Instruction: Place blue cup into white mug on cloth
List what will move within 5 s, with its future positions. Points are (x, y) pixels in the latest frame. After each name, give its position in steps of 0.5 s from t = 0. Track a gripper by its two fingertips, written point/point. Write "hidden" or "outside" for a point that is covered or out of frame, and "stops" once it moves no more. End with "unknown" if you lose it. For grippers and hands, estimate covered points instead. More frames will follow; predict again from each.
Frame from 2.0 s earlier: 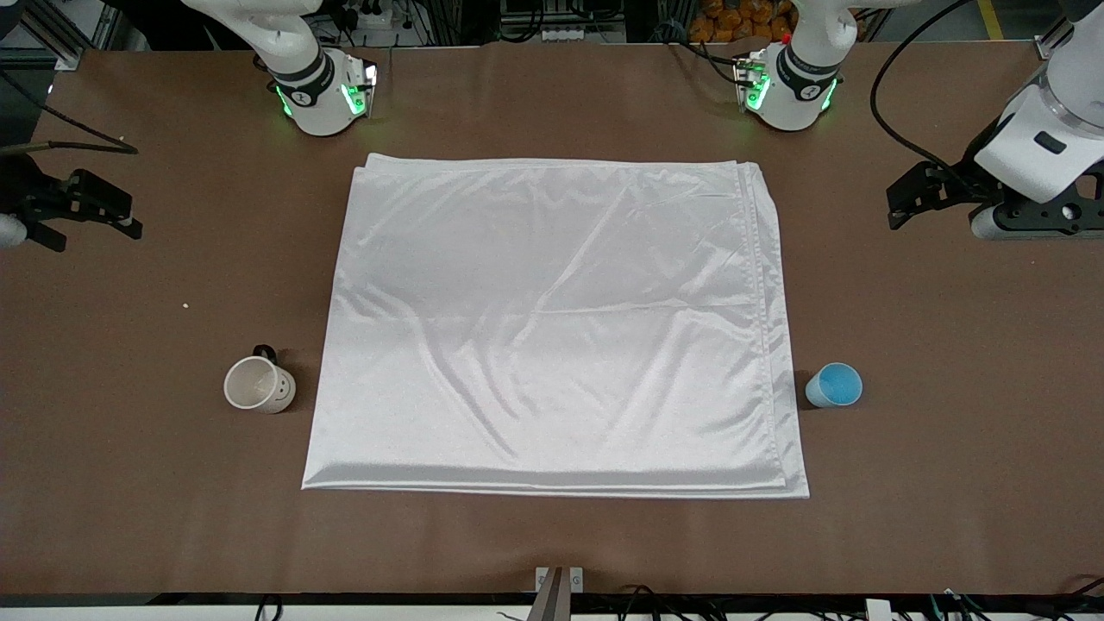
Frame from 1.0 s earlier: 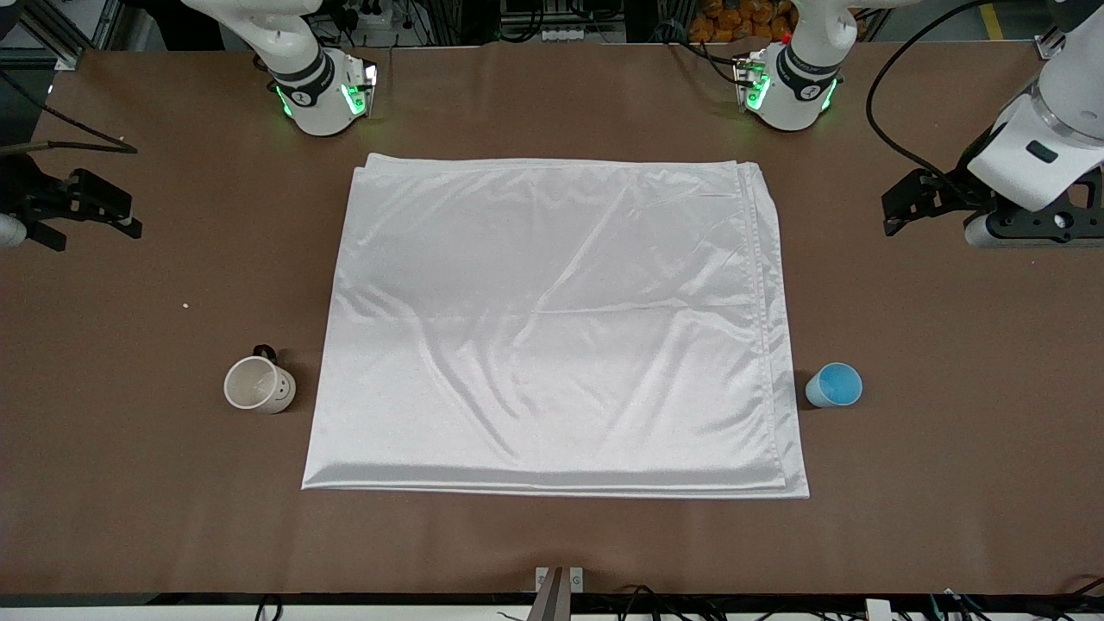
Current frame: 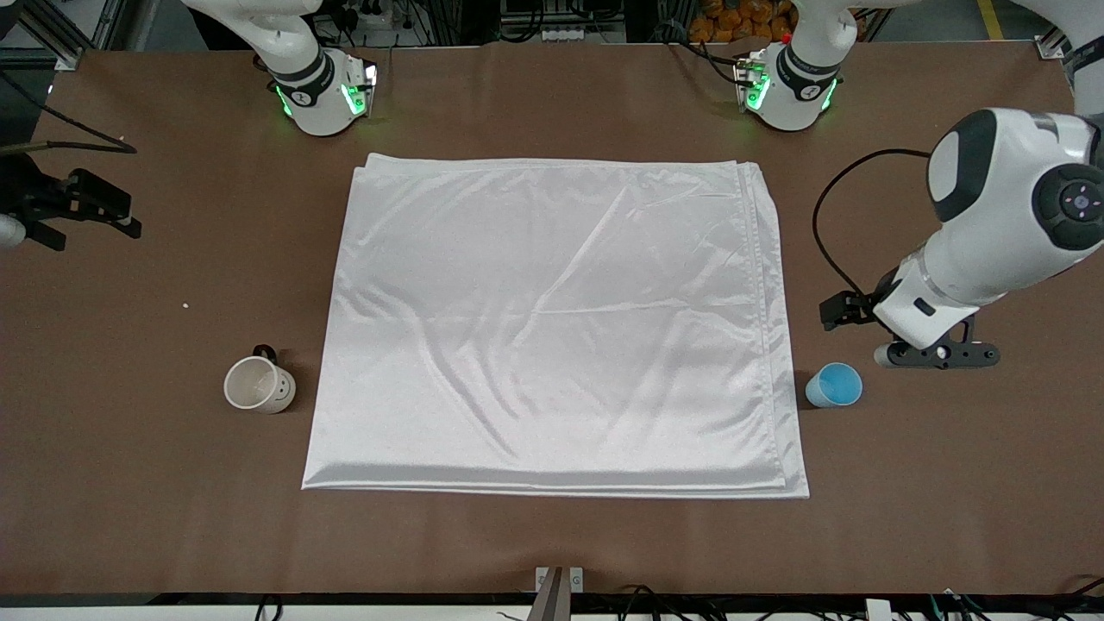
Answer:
white mug: (259, 381) (259, 381) (259, 381) (259, 381) (259, 381) (259, 381) (260, 384) (294, 379) (350, 366) (406, 353) (471, 349)
blue cup: (833, 385) (833, 385) (833, 385) (833, 385) (833, 385) hidden hidden hidden hidden (866, 388) (901, 362)
robot's left gripper: (827, 326)/(887, 326) (793, 355)/(846, 355) (783, 361)/(833, 361) (782, 370)/(831, 371) (789, 377)/(838, 377) (784, 382)/(832, 381) (786, 386)/(832, 385) (805, 392)/(819, 391) (814, 394)/(817, 394) (838, 390)/(840, 390) (889, 360)/(892, 360)
robot's right gripper: (67, 243)/(137, 232) (68, 241)/(136, 231) (110, 257)/(170, 249) (180, 305)/(232, 300) (219, 336)/(266, 331) (240, 353)/(280, 349) (258, 355)/(267, 354) (252, 356)/(262, 355) (285, 346)/(295, 345) (397, 322)/(407, 321) (476, 310)/(486, 310)

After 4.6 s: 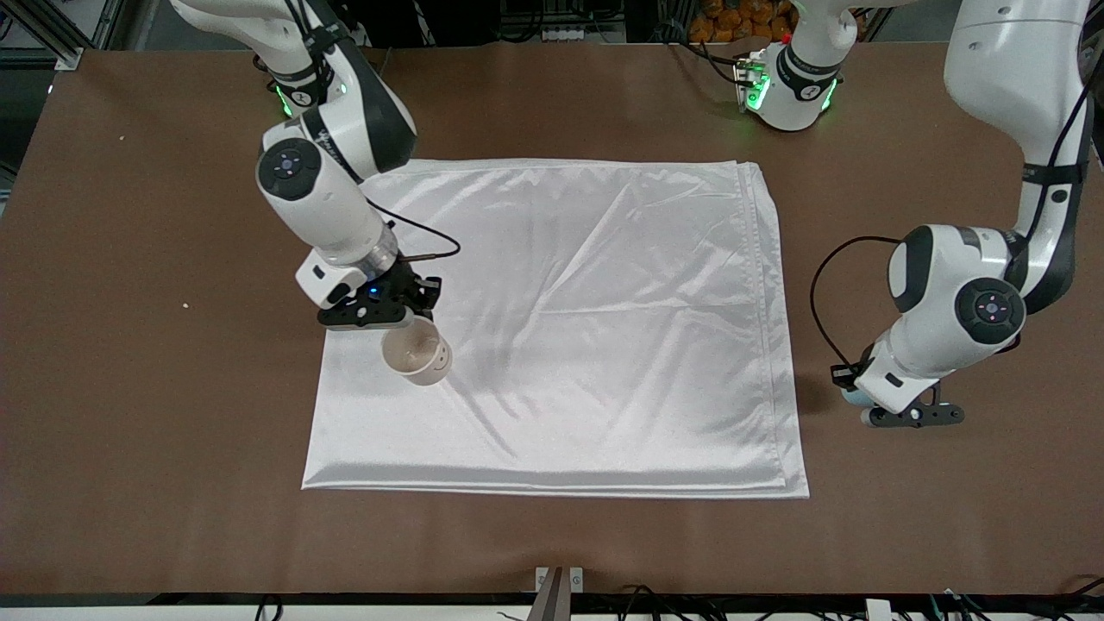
white mug: (417, 350) (484, 349) (529, 348) (541, 345) (550, 343) stops
blue cup: (866, 388) (910, 356) (936, 333) (934, 325) (914, 323) (815, 342) (721, 357) hidden (555, 361) hidden hidden
robot's left gripper: (849, 387)/(851, 387) (899, 350)/(901, 350) (920, 328)/(923, 327) (917, 313)/(921, 312) (903, 314)/(907, 314) (800, 336)/(803, 336) (678, 348)/(681, 348) (594, 361)/(597, 360) (549, 365)/(552, 364) (529, 350)/(532, 350) (532, 338)/(534, 337)
robot's right gripper: (415, 316)/(425, 315) (491, 311)/(501, 311) (524, 318)/(534, 317) (538, 313)/(551, 310) (484, 296)/(536, 291) (366, 268)/(428, 272) (223, 255)/(293, 261) (135, 263)/(208, 267) (119, 271)/(186, 269) (90, 262)/(159, 259) (91, 259)/(162, 255)

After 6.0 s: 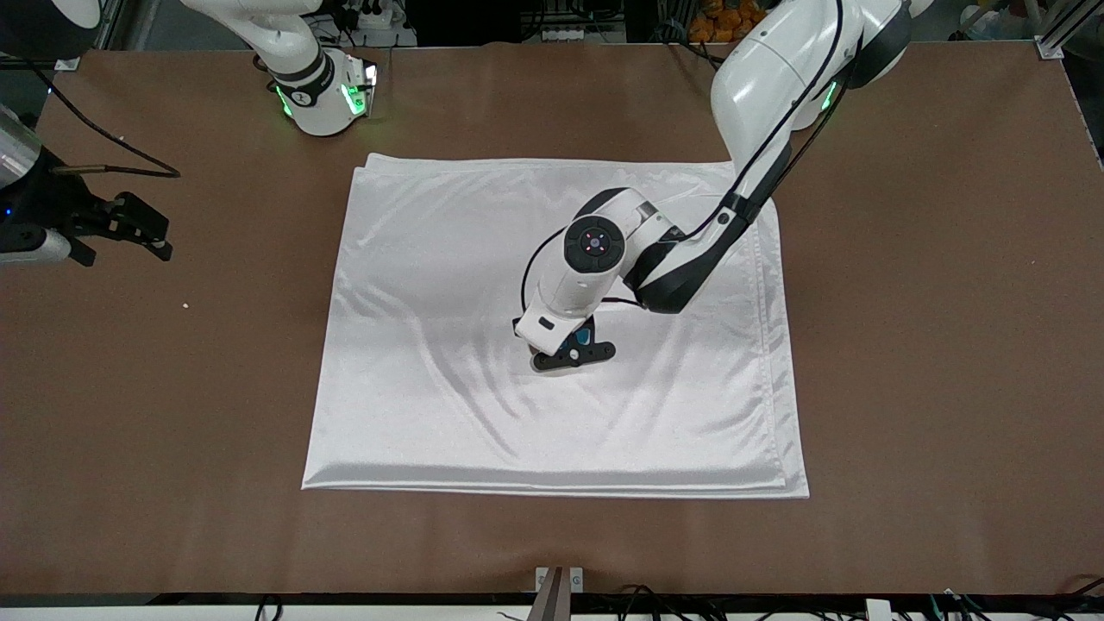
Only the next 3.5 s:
robot's left gripper: (540, 338)/(542, 337) (522, 344)/(554, 339) (582, 344)/(638, 331) (706, 320)/(769, 310) (835, 275)/(902, 268) (887, 254)/(957, 248) stops

